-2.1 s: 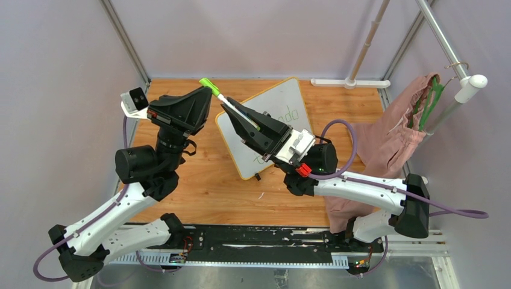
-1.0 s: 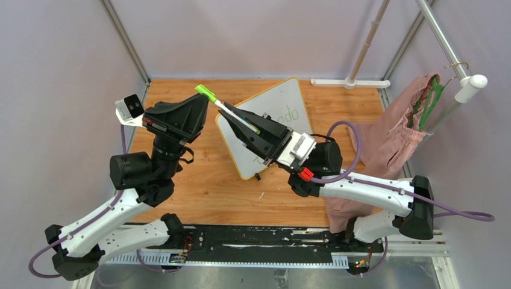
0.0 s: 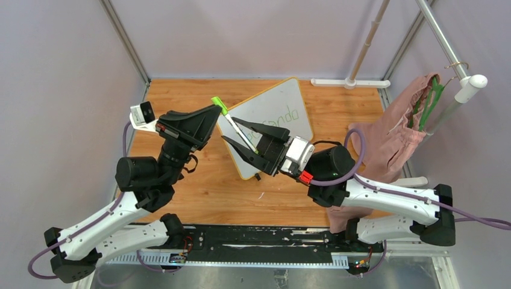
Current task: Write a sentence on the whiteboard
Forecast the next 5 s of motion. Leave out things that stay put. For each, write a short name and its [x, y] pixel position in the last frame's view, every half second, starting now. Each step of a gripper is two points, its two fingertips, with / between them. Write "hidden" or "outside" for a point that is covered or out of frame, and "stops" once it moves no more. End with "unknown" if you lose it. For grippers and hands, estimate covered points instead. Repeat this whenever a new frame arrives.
white marker with green cap: [236, 125] [240, 128] [245, 133] [241, 140] [237, 149] [239, 152] [248, 158] [259, 163] [263, 159] [261, 159] [252, 156]
robot's left gripper: [223, 104]/[222, 105] [231, 109]/[230, 109] [235, 113]/[235, 114] [233, 121]/[233, 122] [229, 130]/[229, 131] [232, 132]/[231, 133] [240, 135]/[240, 147] [263, 143]/[264, 153] [261, 150]/[262, 155] [264, 152]/[264, 154] [256, 150]/[257, 151]
robot's right gripper: [222, 137]/[230, 120] [230, 142]/[238, 126] [235, 144]/[245, 129] [257, 134]/[266, 120] [241, 163]/[248, 150] [236, 160]/[237, 158] [249, 165]/[249, 165] [259, 167]/[259, 167] [263, 164]/[264, 164] [262, 164]/[262, 164] [261, 176]/[273, 154]

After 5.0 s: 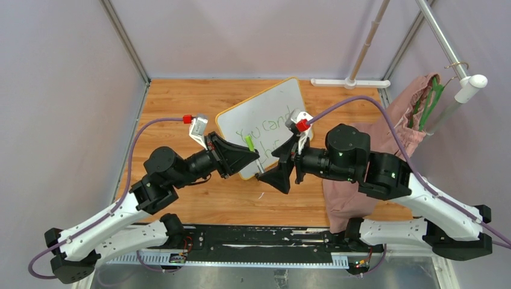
white marker with green cap: [256, 157] [198, 142] [190, 148] [191, 147] [193, 146] [193, 147] [193, 148] [193, 148] [192, 147] [192, 143] [192, 140]
robot's left gripper: [257, 151]/[258, 152] [201, 134]/[203, 134] [186, 146]/[188, 146] [192, 139]/[194, 139] [193, 142]/[195, 142] [193, 143]/[195, 143] [193, 143]/[195, 143] [189, 145]/[195, 145] [190, 150]/[193, 150] [191, 139]/[193, 139] [189, 140]/[194, 139]
robot's right gripper: [259, 176]/[271, 154] [294, 172]/[311, 154] [287, 176]/[305, 158] [289, 175]/[307, 155] [293, 171]/[312, 152] [296, 168]/[315, 150] [299, 169]/[319, 152] stops

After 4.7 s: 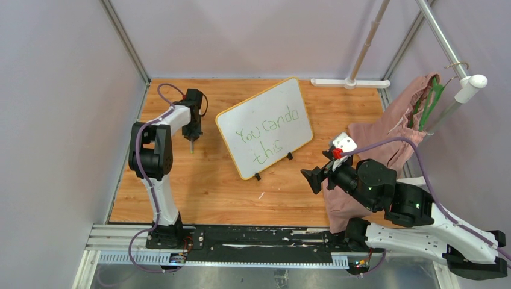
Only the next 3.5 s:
robot's left gripper: [190, 139]/[193, 139] [187, 140]/[196, 139] [185, 137]/[199, 136] [178, 134]/[200, 131] [162, 120]/[185, 111] [164, 118]/[189, 107] [170, 125]/[193, 112] [185, 104]/[212, 107]
robot's right gripper: [301, 168]/[321, 151] [301, 168]/[322, 151] [302, 168]/[322, 152] [302, 170]/[321, 154] [300, 169]/[322, 155] [299, 134]/[328, 127] [304, 99]/[335, 98] [362, 88]/[397, 90]

